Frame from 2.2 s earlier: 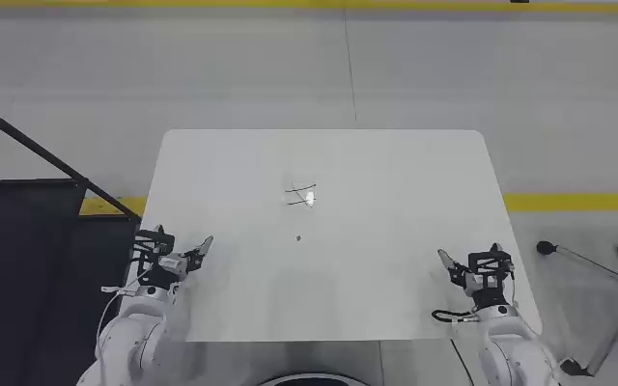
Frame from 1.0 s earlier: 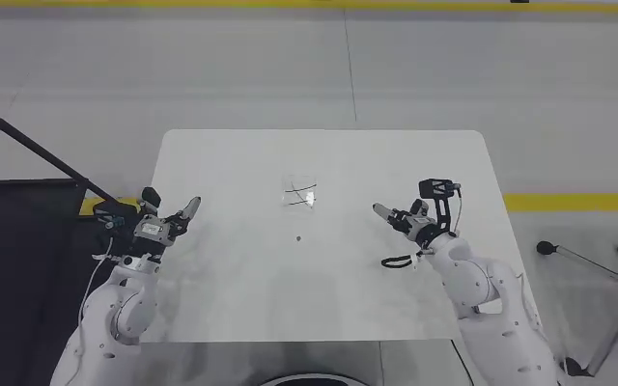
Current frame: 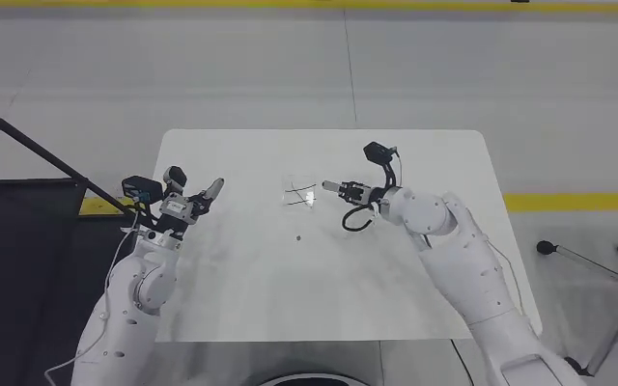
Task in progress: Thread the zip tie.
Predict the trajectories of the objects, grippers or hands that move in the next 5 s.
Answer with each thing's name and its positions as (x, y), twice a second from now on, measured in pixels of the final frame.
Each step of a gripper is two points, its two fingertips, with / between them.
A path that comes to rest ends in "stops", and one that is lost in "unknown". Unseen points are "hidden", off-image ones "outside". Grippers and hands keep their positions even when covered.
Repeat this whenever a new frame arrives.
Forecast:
black zip tie: (301, 189) (301, 189) (301, 189) (301, 189) (301, 186) (301, 181) (300, 180) (298, 189) (297, 192) (294, 199) (291, 200)
robot's left gripper: (173, 168)/(224, 182) (174, 169)/(225, 183) (173, 171)/(224, 182) (173, 171)/(224, 182) (173, 171)/(224, 182) (173, 171)/(224, 182) (175, 170)/(224, 182) (206, 164)/(235, 193) (217, 165)/(243, 198) (247, 176)/(264, 212) (265, 183)/(278, 220)
robot's right gripper: (323, 183)/(356, 192) (319, 174)/(351, 187) (309, 174)/(336, 182) (308, 176)/(330, 182) (307, 179)/(320, 183) (310, 180)/(312, 180) (313, 166)/(314, 166) (311, 176)/(311, 176) (311, 176)/(311, 175) (303, 185)/(303, 184) (298, 182)/(298, 182)

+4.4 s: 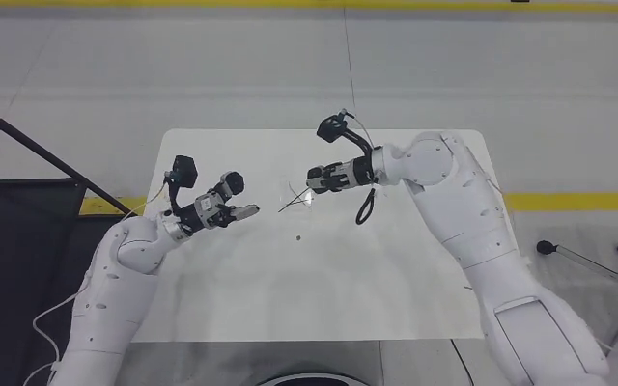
black zip tie: (295, 199) (292, 200) (289, 200) (287, 202) (286, 203) (284, 203) (280, 199) (273, 188) (268, 170) (277, 164) (289, 163)
robot's left gripper: (239, 175)/(257, 211) (265, 183)/(278, 220) (275, 183)/(286, 214) (289, 184)/(297, 202) (297, 192)/(299, 197) (299, 193)/(301, 197) (300, 195)/(300, 195) (282, 169)/(282, 169) (275, 158)/(275, 159) (281, 145)/(281, 146) (294, 146)/(295, 147)
robot's right gripper: (306, 183)/(306, 183) (298, 182)/(298, 182) (296, 185)/(296, 184) (296, 185)/(296, 185) (296, 186)/(296, 186) (295, 187)/(295, 186) (294, 186)/(297, 182) (300, 187)/(324, 159) (307, 182)/(334, 159) (297, 185)/(320, 173) (289, 179)/(302, 175)

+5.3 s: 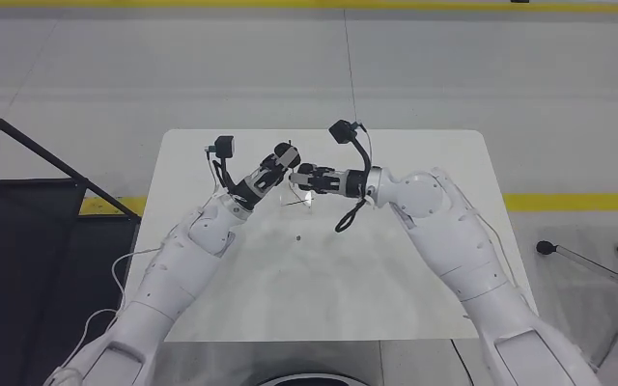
black zip tie: (292, 163) (293, 163) (295, 162) (297, 165) (299, 171) stops
robot's left gripper: (296, 147)/(296, 147) (297, 147)/(297, 147) (293, 145)/(295, 149) (293, 157)/(293, 169) (294, 160)/(290, 166) (297, 161)/(295, 165) (296, 161)/(293, 166) (297, 162)/(295, 166) stops
robot's right gripper: (288, 176)/(298, 174) (291, 175)/(291, 175) (294, 173)/(294, 173) (302, 178)/(302, 178) (302, 184)/(302, 184) stops

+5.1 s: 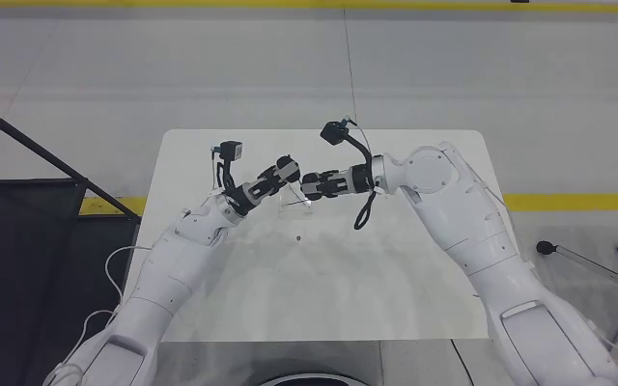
black zip tie: (297, 175) (284, 169) (263, 162) (257, 163) (255, 164) (254, 164) (254, 164) (254, 164) (254, 163) (256, 166) (259, 169)
black zip tie: (300, 202) (300, 202) (300, 202) (300, 202) (300, 202) (300, 202) (300, 202) (299, 198) (307, 180) (313, 165) (316, 166)
robot's left gripper: (298, 162)/(298, 162) (284, 152)/(284, 152) (254, 149)/(254, 150) (252, 150)/(252, 150) (250, 150)/(250, 151) (250, 150)/(250, 151) (250, 150)/(250, 151) (250, 150)/(250, 151) (249, 149)/(249, 149) (253, 154)/(254, 154) (257, 158)/(257, 158)
robot's right gripper: (300, 188)/(300, 188) (300, 183)/(308, 179) (301, 187)/(337, 174) (300, 198)/(335, 189) (302, 198)/(324, 196) (306, 197)/(320, 197) (306, 197)/(318, 197) (310, 196)/(310, 196) (314, 175)/(314, 175) (325, 162)/(325, 162) (330, 165)/(330, 165)

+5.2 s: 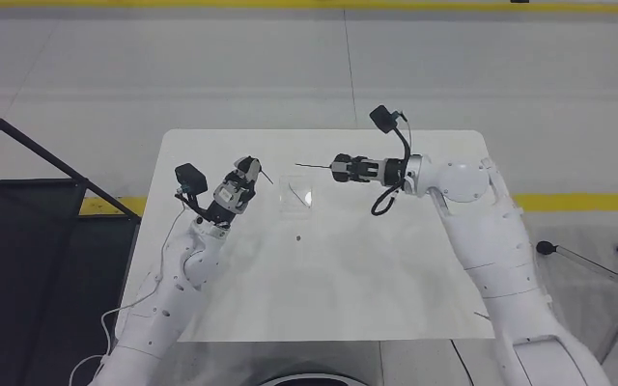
black zip tie: (318, 166) (302, 160) (286, 168) (278, 163) (269, 158) (270, 159) (271, 160) (270, 159) (268, 159) (266, 162) (265, 164)
robot's right gripper: (330, 165)/(330, 165) (315, 160)/(315, 160) (307, 167)/(307, 168) (287, 164)/(287, 164) (288, 159)/(288, 159) (289, 162)/(290, 162) (289, 161)/(289, 162) (288, 161)/(288, 161) (289, 159)/(289, 159) (289, 159)/(289, 159) (284, 167)/(284, 167)

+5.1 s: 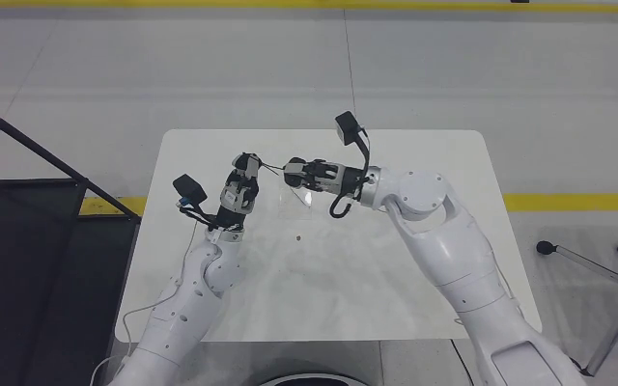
black zip tie: (265, 165) (267, 163) (270, 161) (272, 161) (273, 164) (275, 166) (275, 165) (273, 163) (269, 165) (265, 162) (253, 158)
robot's left gripper: (253, 153)/(253, 153) (255, 154)/(256, 154) (259, 157)/(260, 158) (255, 156)/(256, 156) (257, 157)/(258, 157) (264, 160)/(265, 160) (268, 159)/(268, 159) (266, 156)/(266, 156) (265, 157)/(266, 157) (255, 152)/(255, 152) (244, 148)/(245, 148)
robot's right gripper: (283, 167)/(284, 167) (282, 162)/(282, 162) (286, 161)/(286, 162) (291, 163)/(291, 163) (291, 164)/(291, 164) (289, 162)/(289, 162) (288, 159)/(288, 159) (287, 163)/(287, 163) (285, 163)/(285, 163) (291, 155)/(295, 164) (300, 158)/(318, 181)

